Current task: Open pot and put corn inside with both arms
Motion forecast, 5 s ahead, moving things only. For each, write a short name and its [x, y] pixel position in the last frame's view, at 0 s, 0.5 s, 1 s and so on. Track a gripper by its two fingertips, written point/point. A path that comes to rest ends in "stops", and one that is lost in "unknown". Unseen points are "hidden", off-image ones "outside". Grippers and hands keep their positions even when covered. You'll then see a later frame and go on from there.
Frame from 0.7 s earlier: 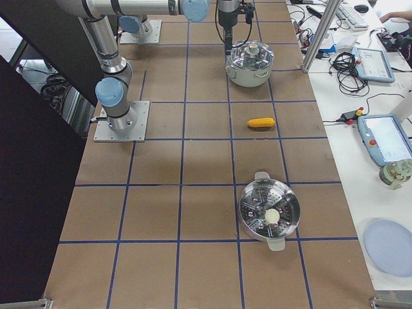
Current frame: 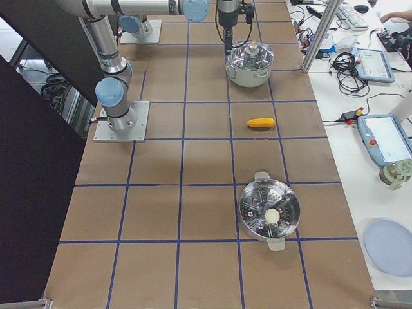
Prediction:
yellow corn cob: [261, 122] [261, 122] [261, 122] [261, 122] [261, 122] [260, 119] [260, 117] [259, 112] [256, 104] [254, 82] [252, 60]
right gripper: [228, 55]/[228, 49] [232, 55]/[232, 48] [237, 54]/[237, 48] [250, 78]/[250, 71] [267, 113]/[266, 105] [266, 116]/[266, 109] [265, 119]/[265, 112] [263, 117]/[263, 110] [260, 110]/[260, 103] [258, 88]/[258, 81] [256, 65]/[256, 59]
left gripper: [229, 35]/[229, 30] [233, 36]/[233, 30] [238, 36]/[238, 31] [243, 39]/[243, 34] [249, 43]/[249, 37] [251, 46]/[250, 40] [252, 49]/[252, 44] [253, 50]/[252, 45] [253, 48]/[252, 44] [249, 38]/[249, 34] [245, 28]/[245, 24]

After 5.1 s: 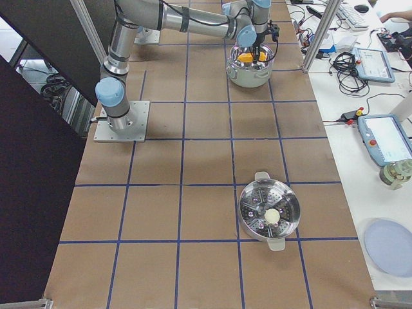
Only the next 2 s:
yellow corn cob: [252, 57] [250, 59] [250, 62] [251, 66] [251, 66]
right gripper: [256, 62]/[256, 56] [254, 64]/[254, 58] [254, 61]/[254, 55] [255, 53]/[255, 46] [242, 45]/[241, 39]

